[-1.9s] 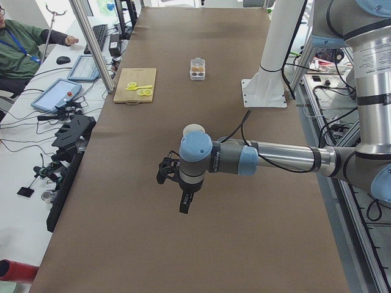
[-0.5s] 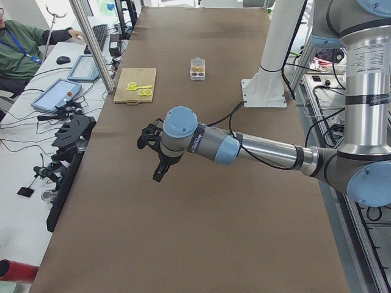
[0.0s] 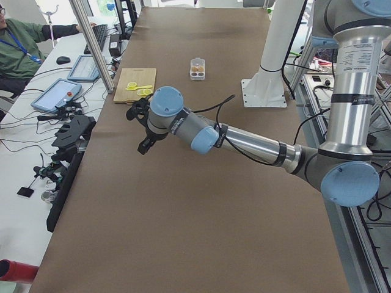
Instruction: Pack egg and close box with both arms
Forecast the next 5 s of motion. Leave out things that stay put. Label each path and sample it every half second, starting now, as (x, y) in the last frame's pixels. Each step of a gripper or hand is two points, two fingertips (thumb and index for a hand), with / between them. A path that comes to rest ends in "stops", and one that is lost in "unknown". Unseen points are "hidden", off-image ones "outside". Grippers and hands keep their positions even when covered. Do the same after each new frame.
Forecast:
reacher stick with green handle: (53, 34) (51, 32) (50, 32) (50, 35) (48, 38) (46, 41) (44, 43) stops
hand on the left: outside outside outside outside (42, 60)/(45, 61) (41, 57)/(44, 59) (39, 56)/(43, 59) (37, 61)/(41, 64) (34, 66)/(38, 69) (32, 72)/(35, 74) (30, 77)/(32, 79)
hand on the right: (87, 29)/(96, 24) (84, 32)/(91, 30) (84, 34)/(89, 32) (87, 31)/(93, 28) (89, 29)/(97, 25) (87, 31)/(97, 27) (85, 34)/(95, 30) (82, 36)/(88, 35) stops
robot's left gripper: (145, 150)/(160, 134) (149, 127)/(165, 116) (163, 122)/(178, 115) (179, 128)/(190, 123) (188, 133)/(199, 129) (189, 135)/(200, 131) (192, 135)/(202, 132) (191, 136)/(201, 133) stops

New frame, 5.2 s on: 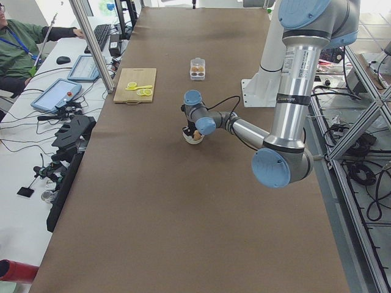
brown egg: (197, 135) hidden hidden hidden hidden hidden (196, 71) stops
robot's left gripper: (193, 137)/(200, 134) (194, 129)/(201, 127) (189, 112)/(196, 110) (189, 94)/(196, 91) (197, 83)/(203, 80) (202, 73)/(209, 71) (200, 67)/(206, 65) (198, 70)/(204, 68) (201, 68)/(207, 66) (199, 65)/(205, 63) (197, 66)/(203, 64)

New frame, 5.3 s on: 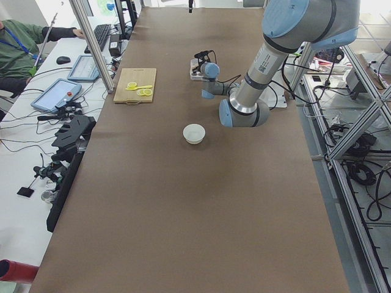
robot's left gripper: (197, 67)/(203, 65) (197, 70)/(202, 68) (197, 70)/(203, 68) (198, 70)/(204, 68) (196, 70)/(206, 66) (192, 68)/(204, 63) (188, 72)/(193, 69) (198, 73)/(198, 73) (204, 75)/(204, 75) (203, 74)/(203, 74) (197, 77)/(197, 77)

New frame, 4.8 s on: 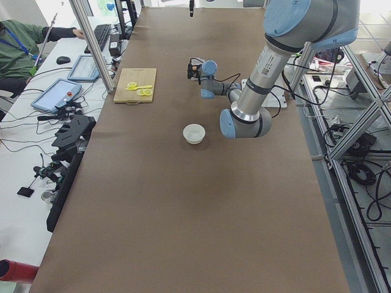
robot's right gripper: (193, 18)/(193, 15) (193, 20)/(194, 17) (194, 23)/(195, 20) (195, 26)/(196, 23) (195, 29)/(197, 26) (196, 31)/(197, 29) (193, 37)/(195, 36) (192, 46)/(194, 45) (193, 51)/(195, 51) (195, 54)/(197, 54) (196, 55)/(197, 55)

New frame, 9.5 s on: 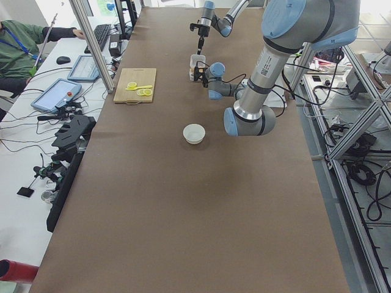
reacher stick with green handle: (43, 44) (42, 45) (41, 47) (42, 47) (45, 47) (47, 49) (48, 51) (46, 52) (42, 50) (38, 47) (36, 43)
hand on the right: (81, 37)/(86, 37) outside outside outside outside outside outside outside outside (25, 62)/(28, 67) (27, 62)/(29, 67)
robot's right gripper: (199, 56)/(199, 56) (199, 55)/(199, 55) (199, 53)/(199, 53) (198, 53)/(198, 53) (197, 54)/(197, 54) (195, 56)/(195, 56) (196, 58)/(196, 59) (197, 62)/(197, 62) (198, 65)/(198, 65) (198, 64)/(198, 64) (196, 55)/(198, 55)

